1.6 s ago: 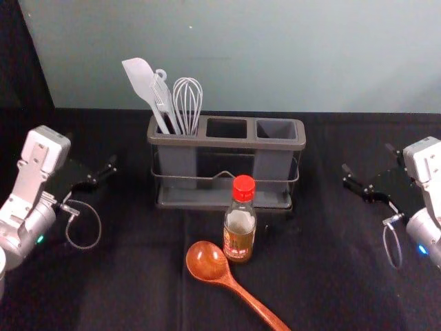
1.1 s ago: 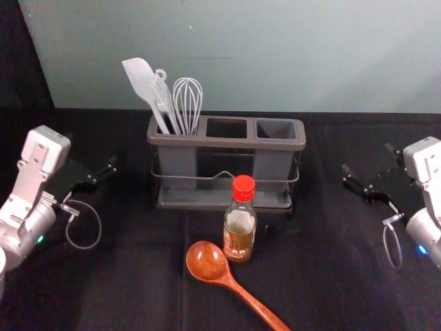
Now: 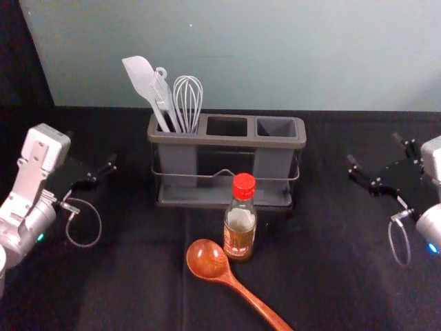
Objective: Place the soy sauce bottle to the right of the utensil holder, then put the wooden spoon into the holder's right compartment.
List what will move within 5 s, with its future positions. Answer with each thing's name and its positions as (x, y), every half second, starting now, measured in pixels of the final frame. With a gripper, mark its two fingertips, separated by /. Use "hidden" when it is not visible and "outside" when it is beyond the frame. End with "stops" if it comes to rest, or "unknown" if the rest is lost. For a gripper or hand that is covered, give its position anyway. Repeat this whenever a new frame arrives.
soy sauce bottle with red cap: (240, 222) (240, 222) (240, 222) (240, 222) (240, 222) (240, 222) (240, 222) (241, 221) (247, 213) (264, 205) (332, 206)
robot's right gripper: (350, 161)/(393, 139) (353, 161)/(397, 137) (307, 188)/(343, 158) (253, 208)/(285, 174) (232, 204)/(263, 170) (219, 198)/(250, 163) (216, 199)/(246, 164) (219, 194)/(242, 167) (225, 187)/(237, 173) (248, 174)/(261, 159) (320, 171)/(335, 158)

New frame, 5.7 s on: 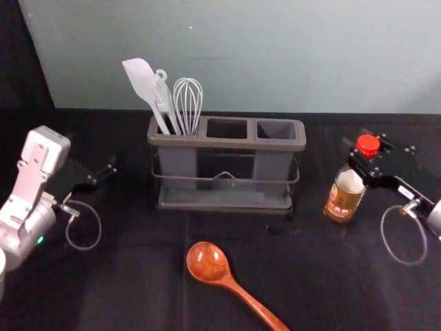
soy sauce bottle with red cap: (351, 182) (338, 171) (328, 164) (325, 163) stops
robot's right gripper: (343, 143)/(357, 135) (328, 134)/(341, 125) (320, 129)/(334, 121) (316, 130)/(329, 123) (313, 134)/(330, 124) (305, 139)/(339, 119) (322, 116)/(360, 92) (285, 129)/(321, 91) (225, 218)/(249, 174) (209, 263)/(230, 220) (193, 263)/(214, 219)

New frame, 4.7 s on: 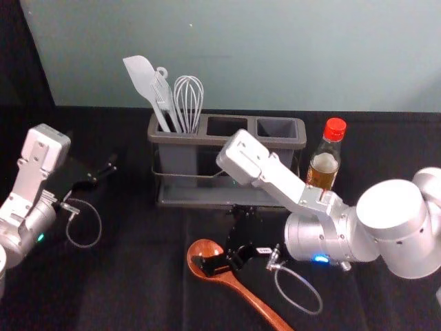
wooden spoon: (232, 283) (232, 283) (232, 283) (232, 283) (232, 283) (232, 283) (232, 283) (232, 283) (232, 279) (232, 243) (252, 157)
robot's right gripper: (197, 264)/(219, 221) (195, 270)/(217, 226) (195, 281)/(217, 240) (194, 279)/(218, 240) (191, 280)/(215, 242) (190, 283)/(214, 245) (190, 283)/(214, 245) (191, 279)/(211, 248) (190, 272)/(210, 240) (188, 233)/(210, 198) (213, 143)/(243, 105)

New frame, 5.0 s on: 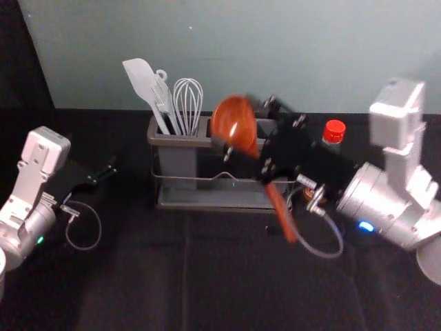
wooden spoon: (252, 157) (256, 96) (259, 49) (252, 62) (260, 76) (267, 91) (269, 103) (269, 114) (269, 122) (263, 130) (263, 130)
robot's right gripper: (213, 143)/(243, 105) (235, 50)/(272, 13) (221, 23)/outside (215, 37)/(248, 7) (228, 53)/(260, 25) (243, 69)/(275, 41) (251, 91)/(281, 64) (250, 101)/(279, 75) (249, 102)/(278, 77) (247, 105)/(282, 74) (249, 98)/(285, 65)

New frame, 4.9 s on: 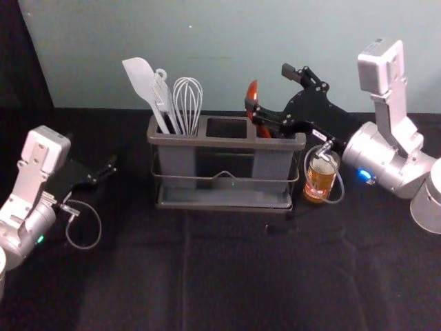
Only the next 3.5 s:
robot's right gripper: (247, 103)/(282, 71) (263, 85)/(304, 51) (334, 86)/(391, 59) (353, 146)/(406, 128) (334, 178)/(381, 161) (328, 184)/(373, 168) (327, 185)/(371, 169) (326, 187)/(369, 170)

